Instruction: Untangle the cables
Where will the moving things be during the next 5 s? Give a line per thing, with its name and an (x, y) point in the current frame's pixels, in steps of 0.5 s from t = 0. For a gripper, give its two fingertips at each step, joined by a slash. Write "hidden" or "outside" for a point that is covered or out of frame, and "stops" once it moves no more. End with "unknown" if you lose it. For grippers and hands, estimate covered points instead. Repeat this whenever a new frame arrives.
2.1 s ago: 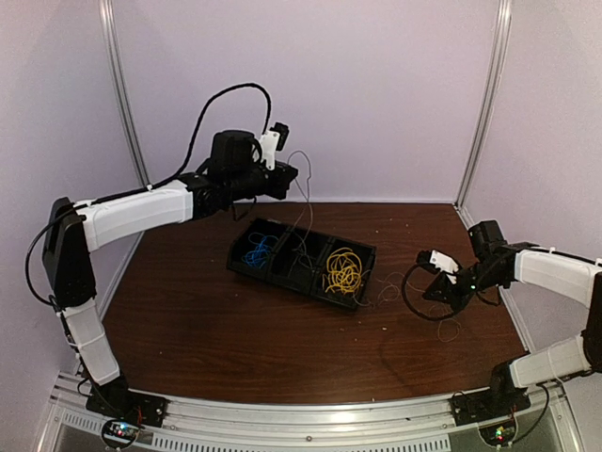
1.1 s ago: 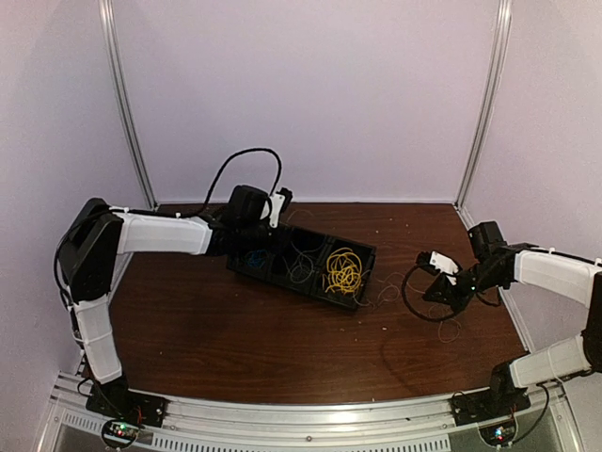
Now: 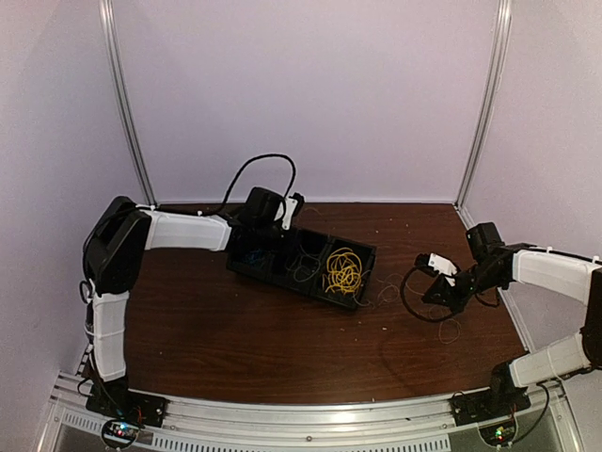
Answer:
thin white cable: (412, 303) (412, 303) (412, 303) (412, 303) (412, 303) (412, 303) (412, 303) (412, 303) (412, 297) (417, 264) (428, 252)
robot's left gripper: (302, 241)/(302, 241) (301, 252)/(301, 252) (302, 266)/(302, 266) (291, 241)/(305, 250) (289, 220)/(309, 232) (285, 210)/(302, 222) (300, 232)/(300, 233) (299, 262)/(299, 263) (291, 237)/(305, 246) (336, 230)/(350, 249) (383, 259)/(392, 282)
robot's right gripper: (422, 300)/(423, 299) (422, 300)/(423, 299) (422, 300)/(422, 299) (422, 301)/(422, 300) (422, 302)/(422, 302) (422, 303)/(422, 302) (422, 303)/(422, 303) (421, 306)/(421, 305) (428, 284)/(428, 284) (445, 215)/(445, 214) (443, 203)/(443, 203)

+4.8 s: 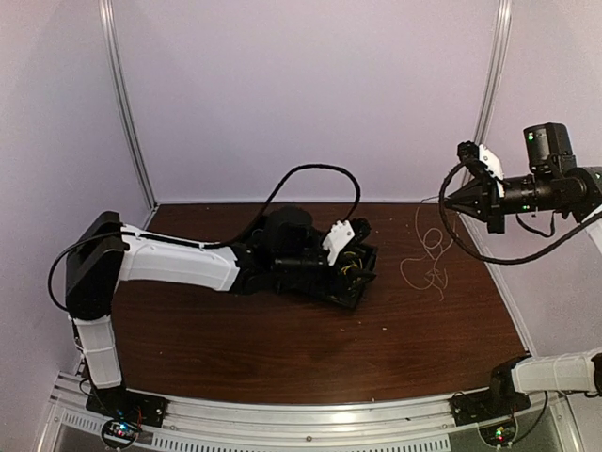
thin white cable: (430, 252) (423, 251) (425, 250) (424, 250) (422, 251) (421, 252) (414, 247) (396, 230) (377, 214) (353, 216) (323, 217)
robot's left gripper: (366, 257)/(375, 279) (404, 255)/(413, 273) (417, 263)/(417, 263) (377, 283)/(385, 293) (381, 263)/(396, 271) (384, 276)/(393, 279) (388, 278)/(394, 280) (344, 279)/(344, 279) (271, 300)/(271, 300) (248, 291)/(248, 291) (274, 224)/(274, 224)
robot's right gripper: (444, 204)/(444, 204) (441, 202)/(441, 202) (441, 201)/(441, 200) (442, 196)/(442, 196) (442, 196)/(442, 196) (442, 197)/(442, 197) (443, 198)/(443, 198) (452, 175)/(453, 174) (453, 149)/(453, 149) (428, 147)/(429, 147) (345, 151)/(346, 150)

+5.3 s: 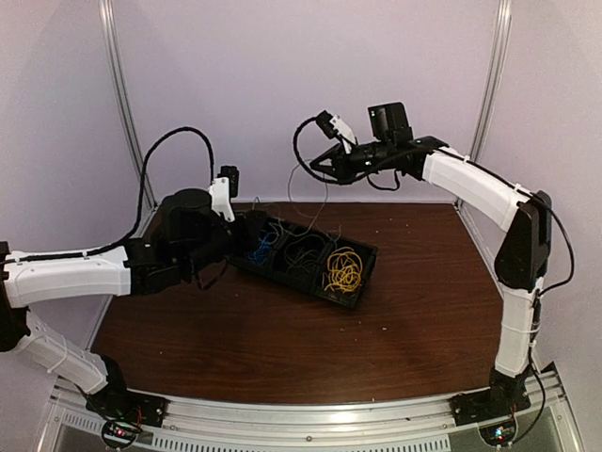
thin white cable: (300, 213) (287, 213) (274, 214) (282, 229) (291, 243) (299, 250) (303, 250) stops
robot's left gripper: (265, 215)/(265, 215) (255, 210)/(255, 210) (250, 205)/(250, 205) (256, 215)/(256, 215) (274, 229)/(274, 229) (292, 235)/(292, 235) (304, 243)/(304, 243) (313, 247)/(313, 247) (300, 231)/(317, 232) (273, 214)/(300, 219) (168, 174)/(207, 172)
robot's right gripper: (312, 166)/(312, 166) (292, 168)/(292, 168) (285, 166)/(285, 166) (289, 184)/(289, 184) (299, 231)/(299, 231) (308, 245)/(311, 242) (326, 235)/(332, 228) (368, 212)/(376, 204) (405, 220)/(414, 212) (419, 207)/(431, 199) (448, 174)/(479, 170)

